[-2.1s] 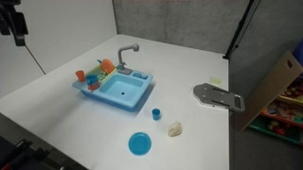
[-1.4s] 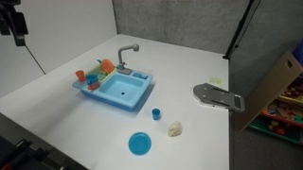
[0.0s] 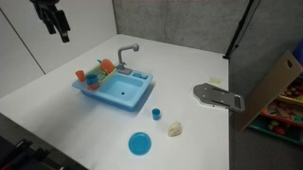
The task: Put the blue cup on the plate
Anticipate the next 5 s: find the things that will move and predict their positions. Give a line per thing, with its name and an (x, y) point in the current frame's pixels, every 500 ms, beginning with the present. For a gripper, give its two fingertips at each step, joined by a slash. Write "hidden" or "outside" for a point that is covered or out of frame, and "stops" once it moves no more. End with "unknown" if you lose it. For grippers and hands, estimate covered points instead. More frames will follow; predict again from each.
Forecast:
gripper: (66, 43)/(54, 35) (83, 54)/(72, 48) (91, 68)/(82, 63) (93, 74)/(83, 69) (94, 74)/(84, 70) (98, 78)/(86, 73) (101, 81)/(88, 77) (101, 81)/(88, 78) (102, 80)/(89, 77) (103, 81)/(91, 78) (100, 82)/(95, 80)

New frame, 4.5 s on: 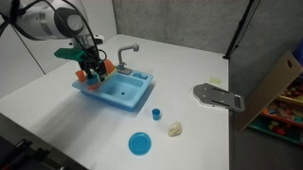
blue cup with handle: (92, 80) (91, 79) (91, 78) (90, 77) (89, 70) (98, 69) (112, 70) (125, 74) (135, 78) (138, 80) (141, 85)
gripper: (103, 81)/(91, 78) (99, 82)/(95, 81) (95, 80)/(95, 80) (95, 78)/(94, 77) (93, 72)/(93, 71) (99, 68)/(99, 67) (116, 70)/(116, 69) (130, 78)/(130, 77) (142, 83)/(141, 82) (141, 83)/(141, 82) (145, 89)/(144, 88)

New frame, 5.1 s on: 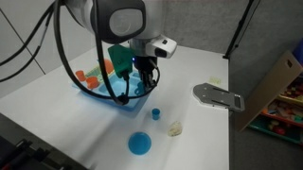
blue cup with handle: (143, 89) (146, 106) (144, 117) (143, 122) (142, 128) (140, 135) (139, 138) stops
gripper: (147, 93)/(146, 92) (150, 111)/(149, 110) (147, 124)/(147, 124) (147, 126)/(146, 126) (146, 130)/(146, 129) (143, 139)/(143, 138) (142, 143)/(142, 142) (141, 144)/(141, 143) (142, 145)/(141, 143) (145, 151)/(140, 137) (150, 150)/(143, 130)

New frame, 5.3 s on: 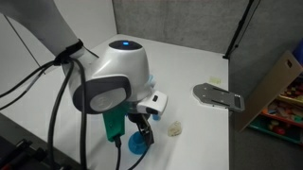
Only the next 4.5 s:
gripper: (147, 144)/(139, 125) (138, 133)/(128, 116) (130, 123)/(117, 107) (118, 117)/(105, 101) (117, 116)/(104, 100) (110, 100)/(95, 87) (101, 75)/(87, 65) (90, 50)/(74, 44) (81, 30)/(61, 26) (66, 17)/(42, 13)

